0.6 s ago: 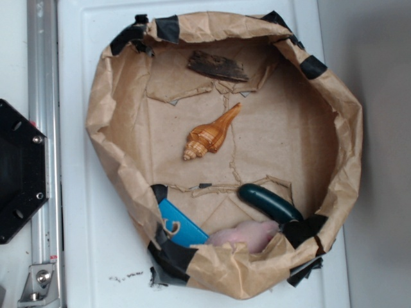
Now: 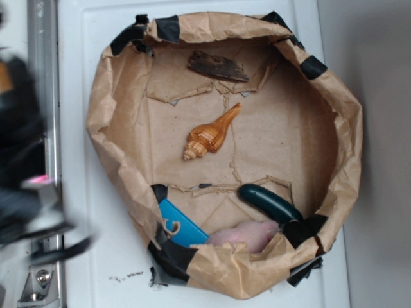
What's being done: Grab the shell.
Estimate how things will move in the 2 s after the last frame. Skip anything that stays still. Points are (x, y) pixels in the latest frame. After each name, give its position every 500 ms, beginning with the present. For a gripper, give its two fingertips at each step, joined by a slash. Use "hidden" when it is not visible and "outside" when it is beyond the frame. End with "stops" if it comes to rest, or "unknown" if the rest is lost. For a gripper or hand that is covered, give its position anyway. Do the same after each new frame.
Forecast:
orange spiral seashell: (209, 135) (209, 135) (209, 135) (223, 128) (237, 121)
black robot gripper: (92, 240)/(72, 225) (217, 196)/(181, 134) (235, 178)/(198, 110) (243, 163)/(218, 105) (252, 147)/(237, 100)

